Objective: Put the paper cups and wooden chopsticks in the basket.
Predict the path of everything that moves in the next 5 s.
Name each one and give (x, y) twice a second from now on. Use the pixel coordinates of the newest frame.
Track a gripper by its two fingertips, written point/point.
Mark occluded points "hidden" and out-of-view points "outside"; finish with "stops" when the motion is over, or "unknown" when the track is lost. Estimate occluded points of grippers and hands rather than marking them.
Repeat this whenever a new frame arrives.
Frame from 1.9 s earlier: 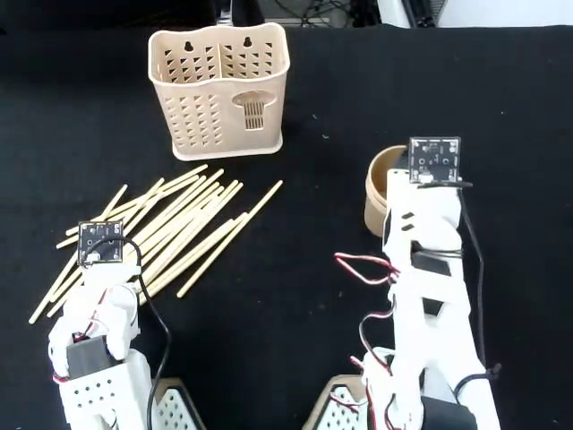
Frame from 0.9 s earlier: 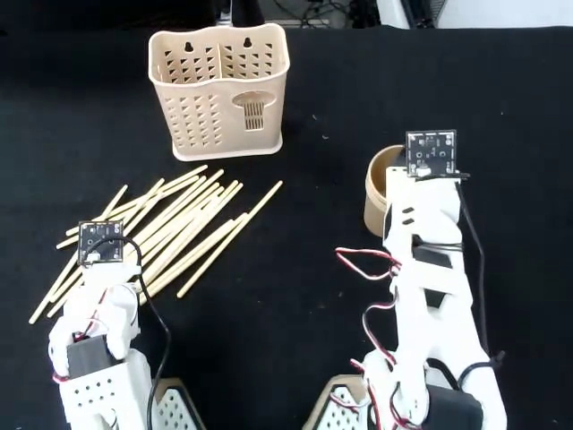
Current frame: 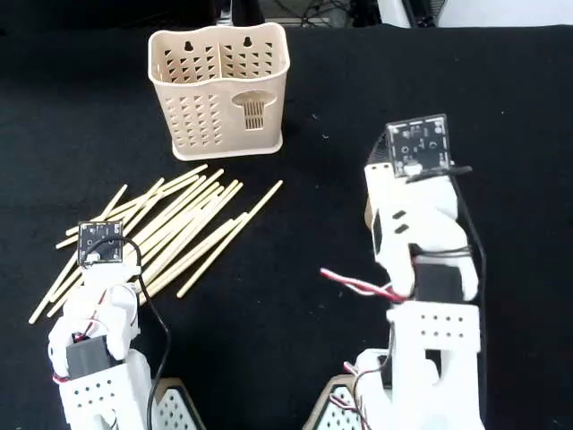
stack of paper cups: (400, 191) (402, 192) (403, 192) (405, 191) (410, 189) (405, 190) (402, 192) (388, 177) (363, 153) (338, 129) (315, 77)
left gripper: (109, 273)/(116, 273) (109, 273)/(116, 273) (109, 273)/(116, 273) (109, 273)/(116, 273) (109, 273)/(116, 273) (109, 273)/(116, 273) (109, 273)/(116, 273) (90, 243)/(106, 240) (59, 193)/(88, 184) (27, 143)/(70, 128) (85, 63)/(120, 55)
right gripper: (385, 133)/(403, 133) (406, 162)/(429, 162) (429, 170)/(458, 171) (435, 170)/(464, 174) (432, 172)/(458, 177) (427, 172)/(452, 177) (418, 182)/(443, 185) (402, 170)/(424, 170) (382, 139)/(400, 136) (363, 107)/(376, 102) (341, 50)/(357, 46)

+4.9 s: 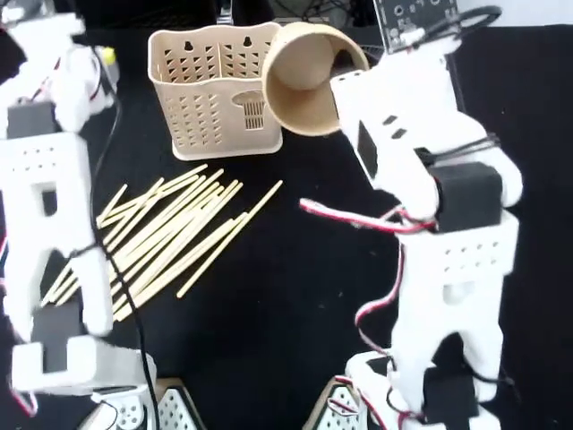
stack of paper cups: (316, 79) (311, 69) (275, 54) (242, 76) (242, 77) (247, 81) (242, 81) (237, 86) (240, 82) (243, 75) (243, 69)
beige plastic basket: (220, 91) (220, 91) (209, 98) (205, 101) (206, 104) (209, 106) (209, 106) (211, 104) (214, 100) (215, 97) (214, 94)
left gripper: (73, 63)/(109, 54) (130, 66)/(163, 59) (143, 82)/(158, 81) (143, 90)/(154, 88) (144, 94)/(155, 92) (147, 95)/(157, 93) (147, 95)/(157, 93) (148, 93)/(158, 91) (151, 86)/(161, 84) (146, 74)/(162, 73) (130, 59)/(158, 57)
right gripper: (342, 52)/(358, 47) (337, 44)/(352, 39) (301, 27)/(316, 22) (266, 54)/(282, 48) (263, 55)/(278, 50) (268, 67)/(284, 61) (259, 67)/(283, 59) (261, 68)/(292, 57) (303, 54)/(333, 46) (342, 65)/(372, 57) (343, 73)/(372, 66)

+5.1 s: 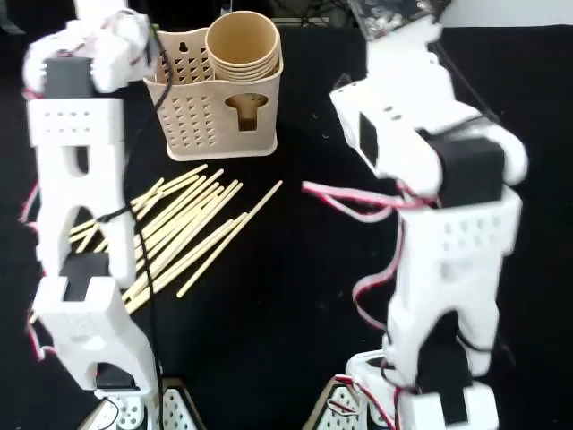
wooden chopstick: (186, 241) (186, 241) (186, 241) (186, 241) (185, 240) (179, 236) (173, 233) (180, 234) (181, 228) (180, 232) (186, 238)
wooden chopstick: (179, 237) (179, 237) (179, 237) (179, 237) (179, 237) (175, 232) (170, 226) (179, 227) (180, 221) (179, 225) (182, 235)
left gripper: (127, 56)/(158, 54) (77, 114)/(110, 113) (112, 219)/(143, 224) (135, 233)/(164, 245) (146, 235)/(172, 252) (151, 235)/(170, 250) (156, 238)/(165, 247) (159, 247)/(169, 256) (158, 247)/(169, 255) (156, 246)/(170, 259) (154, 237)/(176, 255)
right gripper: (343, 75)/(372, 68) (341, 140)/(360, 133) (322, 233)/(337, 228) (319, 253)/(331, 248) (317, 259)/(329, 255) stops

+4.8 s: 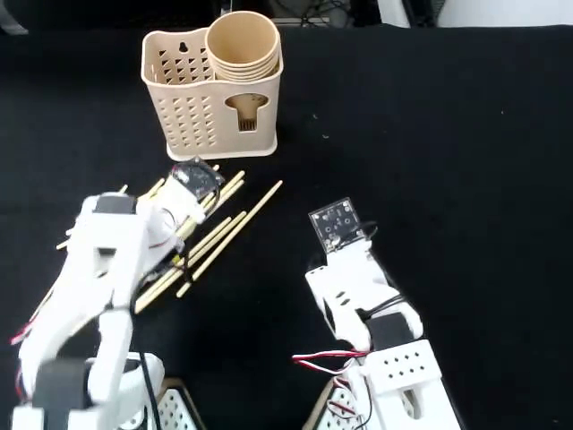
wooden chopstick: (182, 236) (193, 242) stops
wooden chopstick: (181, 229) (185, 243) stops
left gripper: (156, 244)/(176, 262) (151, 227)/(175, 244) (156, 230)/(177, 247) (157, 229)/(174, 244) (157, 225)/(171, 237) (156, 221)/(167, 231) (157, 238)/(169, 249) (171, 251)/(190, 266) (182, 256)/(211, 278) (187, 256)/(216, 281) (189, 255)/(218, 281)

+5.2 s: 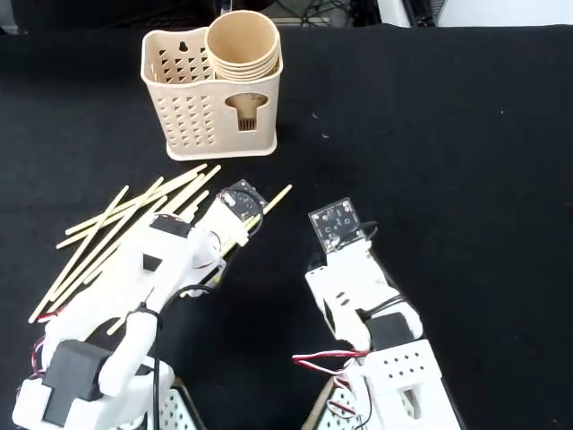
wooden chopstick: (236, 241) (236, 241) (236, 241) (236, 241) (232, 240) (228, 241) (225, 248) stops
wooden chopstick: (184, 268) (184, 268) (184, 268) (184, 268) (184, 268) (182, 269) (182, 267) (158, 203) (128, 124) (119, 70) (144, 53)
left gripper: (188, 254)/(218, 279) (188, 254)/(213, 277) (187, 254)/(213, 277) (186, 254)/(213, 277) (192, 259)/(211, 277) (195, 264)/(207, 278) (185, 264)/(194, 275) (161, 193)/(171, 199) (133, 105)/(145, 106) (120, 40)/(133, 39) (128, 12)/(140, 11)
right gripper: (317, 256)/(329, 252) (317, 256)/(329, 252) (317, 256)/(329, 252) (317, 256)/(329, 252) (317, 256)/(329, 252) (317, 256)/(329, 252) (327, 249)/(339, 245) (331, 247)/(343, 243) stops

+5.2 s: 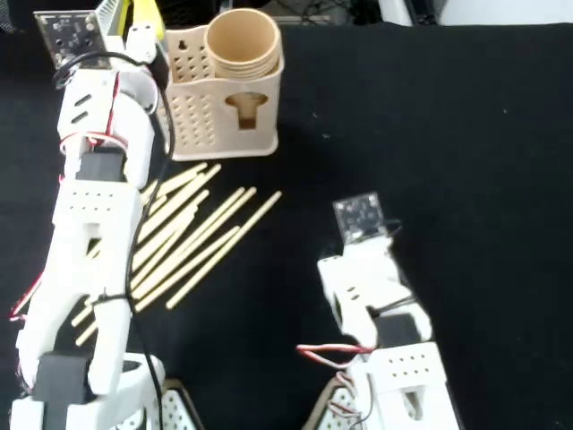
wooden chopstick: (154, 47) (167, 56) (167, 63) stops
left gripper: (131, 0)/(142, 0) (141, 5)/(153, 4) (95, 7)/(117, 1) (74, 108)/(101, 103) (82, 202)/(109, 203) (71, 234)/(97, 233) (43, 258)/(70, 252) (35, 266)/(62, 259) stops
right gripper: (332, 245)/(344, 242) (332, 245)/(344, 242) (332, 245)/(344, 242) (332, 245)/(344, 242) (332, 245)/(343, 242) (283, 249)/(294, 241) (218, 268)/(220, 249) (196, 278)/(194, 254) (193, 279)/(191, 257) (193, 278)/(190, 261) (193, 278)/(190, 263)

